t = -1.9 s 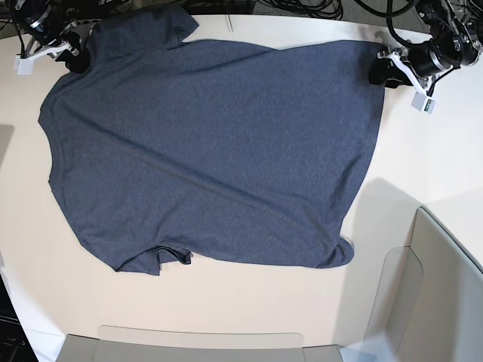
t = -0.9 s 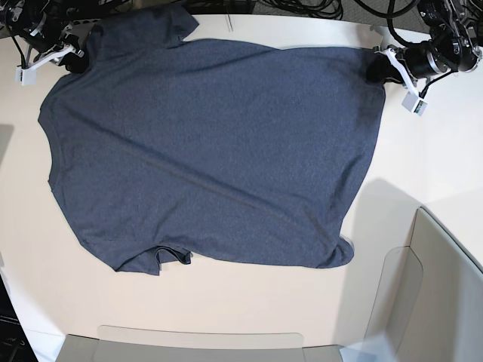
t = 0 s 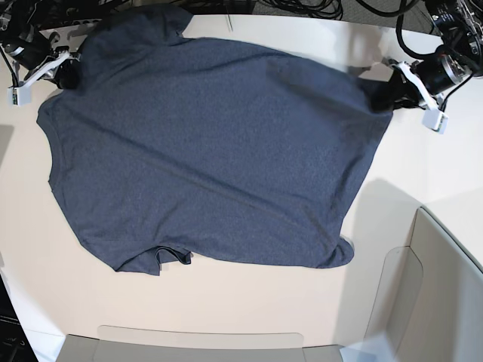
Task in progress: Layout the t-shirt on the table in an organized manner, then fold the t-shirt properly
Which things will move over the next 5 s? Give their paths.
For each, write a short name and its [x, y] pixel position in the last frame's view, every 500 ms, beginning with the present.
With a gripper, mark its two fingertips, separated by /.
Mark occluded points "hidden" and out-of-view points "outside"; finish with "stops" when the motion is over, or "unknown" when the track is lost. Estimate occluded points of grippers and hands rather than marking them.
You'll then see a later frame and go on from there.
dark blue t-shirt: [204, 146] [205, 163] [205, 179] [205, 179] [205, 179] [205, 179] [205, 179] [205, 179] [205, 180] [206, 182] [207, 184]
robot's left gripper: [348, 105]/[348, 104] [359, 120]/[359, 119] [369, 170]/[368, 170] [369, 166]/[369, 165] [359, 163]/[349, 158] [374, 165]/[363, 160] [384, 157]/[372, 151] [384, 156]/[372, 150] [383, 156]/[371, 150] stops
robot's right gripper: [73, 91]/[72, 91] [60, 106]/[59, 106] [63, 145]/[63, 145] [64, 152]/[63, 152] [78, 148]/[60, 140] [84, 148]/[65, 141] [113, 90]/[97, 82] [133, 104]/[118, 93] [136, 102]/[136, 101] [144, 180]/[143, 180] [165, 187]/[155, 181]

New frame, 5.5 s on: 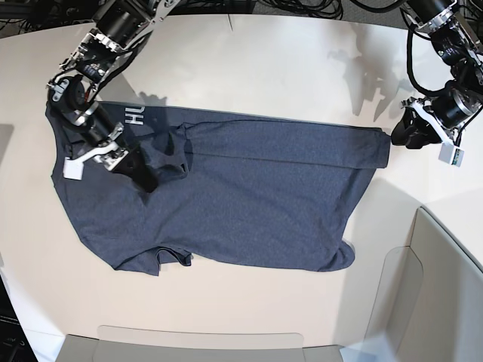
dark blue t-shirt: [208, 186] [208, 186] [208, 186] [208, 186] [208, 186] [208, 188] [207, 187] [210, 162] [211, 154] stops
robot's left gripper: [382, 152]/[370, 146] [381, 147]/[369, 140] [375, 142]/[368, 138] [315, 134]/[315, 133] [328, 149]/[328, 148] [333, 155]/[332, 155] [330, 150]/[329, 149] [332, 113]/[331, 112] [333, 77]/[332, 77] [341, 136]/[340, 135] [343, 127]/[342, 127]
robot's right gripper: [163, 200]/[149, 190] [136, 171]/[126, 162] [73, 161]/[73, 161] [82, 162]/[82, 162] [74, 151]/[74, 151] [76, 145]/[76, 145] [76, 134]/[76, 134] [71, 112]/[71, 112] [80, 91]/[80, 91] [73, 115]/[73, 115] [79, 109]/[79, 109]

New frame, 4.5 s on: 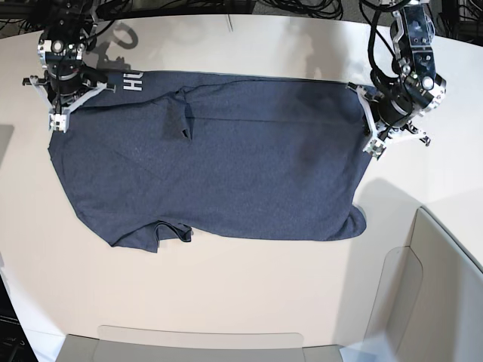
dark blue t-shirt: [211, 154] [211, 155] [213, 132] [212, 121] [212, 118] stops
robot's left gripper: [341, 136]/[340, 135] [343, 127]/[342, 127] [339, 88]/[338, 88] [337, 78]/[337, 78] [337, 76]/[337, 76] [350, 114]/[350, 114] [390, 191]/[378, 184] [366, 182]/[365, 182] [333, 185]/[333, 185] [332, 181]/[331, 181] [329, 190]/[328, 190]
robot's right gripper: [73, 115]/[73, 115] [79, 109]/[79, 109] [75, 94]/[75, 94] [72, 78]/[72, 78] [72, 76]/[72, 76] [68, 110]/[68, 110] [60, 194]/[46, 189] [104, 195]/[91, 192] [115, 166]/[114, 166] [115, 147]/[114, 147] [112, 141]/[112, 141]

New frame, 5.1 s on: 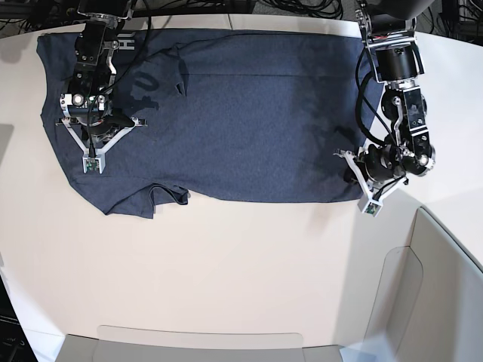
robot's left gripper: [328, 187]/[327, 187] [336, 190]/[336, 190] [344, 188]/[344, 188] [338, 180]/[337, 180] [342, 182]/[342, 181] [356, 197]/[356, 197] [375, 198]/[375, 198] [367, 154]/[367, 153] [361, 158]/[361, 158] [348, 164]/[347, 164] [346, 162]/[345, 162]

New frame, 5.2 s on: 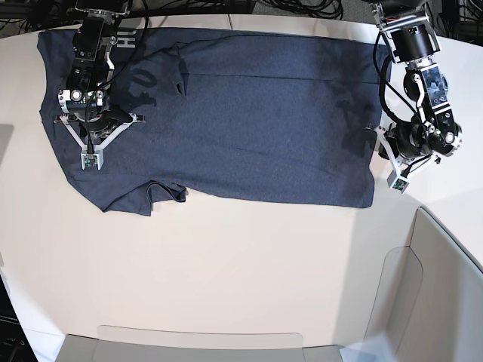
robot's left gripper: [360, 163]/[359, 163] [360, 172]/[359, 171] [342, 152]/[341, 152] [347, 150]/[347, 150] [352, 145]/[351, 145] [372, 153]/[365, 150] [375, 169]/[366, 165] [374, 166]/[364, 163] [373, 163]/[364, 160] [373, 164]/[364, 161] [378, 192]/[368, 191]
robot's right gripper: [109, 138]/[109, 138] [109, 138]/[109, 138] [109, 138]/[109, 138] [108, 137]/[107, 137] [107, 136]/[107, 136] [106, 137]/[105, 137] [100, 180]/[83, 180] [59, 178]/[46, 174] [66, 172]/[56, 169] [85, 176]/[75, 173] [88, 173]/[87, 173]

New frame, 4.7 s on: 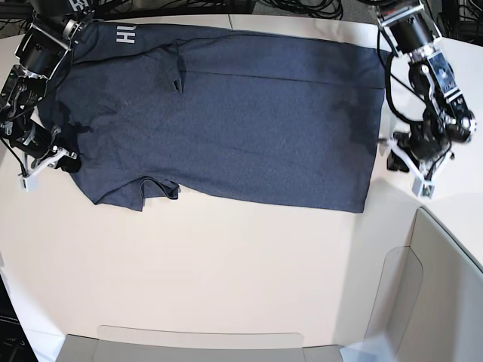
dark blue t-shirt: [208, 115] [208, 115] [208, 115] [208, 114] [209, 114] [217, 101] [217, 87] stops
robot's left gripper: [376, 178]/[367, 175] [377, 198]/[368, 199] [365, 202]/[355, 202] [352, 203]/[343, 203] [343, 200]/[342, 200] [363, 189]/[363, 189] [365, 148]/[364, 148] [362, 132]/[361, 132] [368, 132]/[357, 126] [371, 142]/[360, 135] [367, 141]/[356, 134]
robot's right gripper: [85, 173]/[84, 173] [88, 172]/[87, 172] [88, 171]/[88, 171] [89, 171]/[88, 171] [84, 167]/[83, 167] [69, 169]/[68, 169] [71, 136]/[70, 136] [75, 119]/[74, 119] [80, 118]/[70, 120] [76, 134]/[60, 138] [90, 175]/[74, 177]

